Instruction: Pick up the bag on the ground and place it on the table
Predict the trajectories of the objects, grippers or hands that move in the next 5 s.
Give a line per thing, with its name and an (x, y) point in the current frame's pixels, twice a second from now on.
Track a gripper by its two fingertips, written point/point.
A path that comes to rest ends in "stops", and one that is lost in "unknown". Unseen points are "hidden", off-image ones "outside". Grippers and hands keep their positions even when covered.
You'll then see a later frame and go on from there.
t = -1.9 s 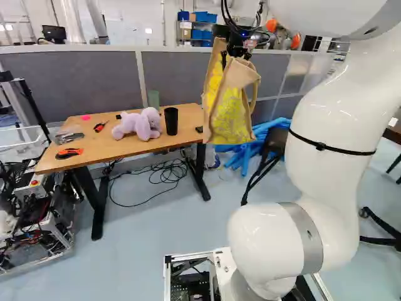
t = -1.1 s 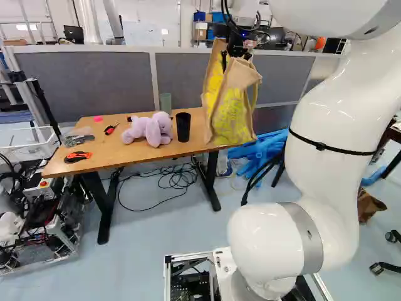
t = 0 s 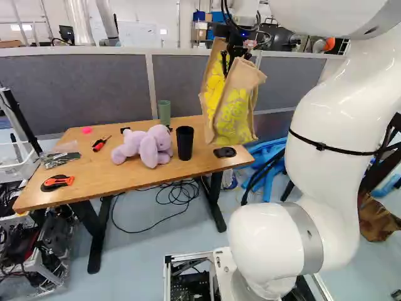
yellow and tan tote bag: (229, 100) (230, 100) (229, 100) (228, 100) (225, 102) (222, 106) (219, 109) (216, 113) (213, 115) stops
robot's right gripper: (227, 91)/(229, 91) (227, 91)/(229, 91) (227, 90)/(228, 90) (226, 90)/(227, 90) (223, 97)/(225, 97) (220, 102)/(221, 102) (217, 105)/(218, 105) (214, 108)/(215, 108) (212, 111)/(213, 111) (210, 112)/(215, 112) (203, 107)/(224, 108)

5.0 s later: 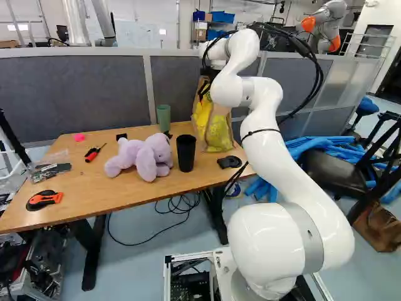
yellow and tan tote bag: (213, 118) (213, 118) (213, 118) (213, 118) (213, 118) (213, 117) (213, 117) (211, 114) (210, 111) (209, 107) (208, 104)
robot's right gripper: (203, 107)/(224, 108) (203, 101)/(224, 102) (203, 95)/(225, 96) (204, 89)/(226, 90) (204, 82)/(227, 83) stops

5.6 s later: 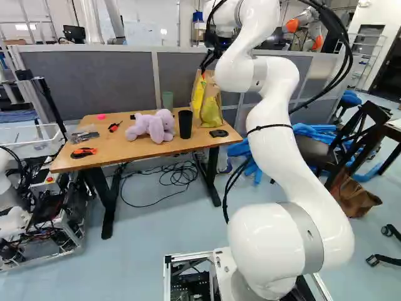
robot's right gripper: (204, 80)/(227, 81) (204, 80)/(227, 81) (204, 80)/(227, 82) (204, 81)/(227, 82) (204, 81)/(227, 82) (203, 83)/(226, 84) (203, 85)/(225, 86) (202, 90)/(224, 90) (202, 96)/(224, 96) (203, 104)/(226, 104) (204, 113)/(228, 113)

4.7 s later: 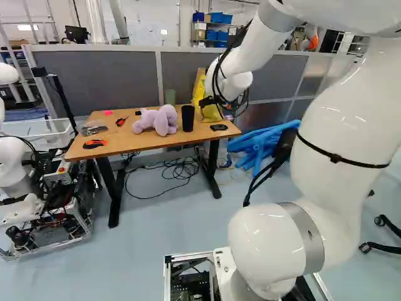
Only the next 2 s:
robot's right gripper: (203, 108)/(226, 108) (204, 117)/(229, 116) (206, 125)/(231, 124) (207, 131)/(233, 130) (207, 134)/(234, 133)

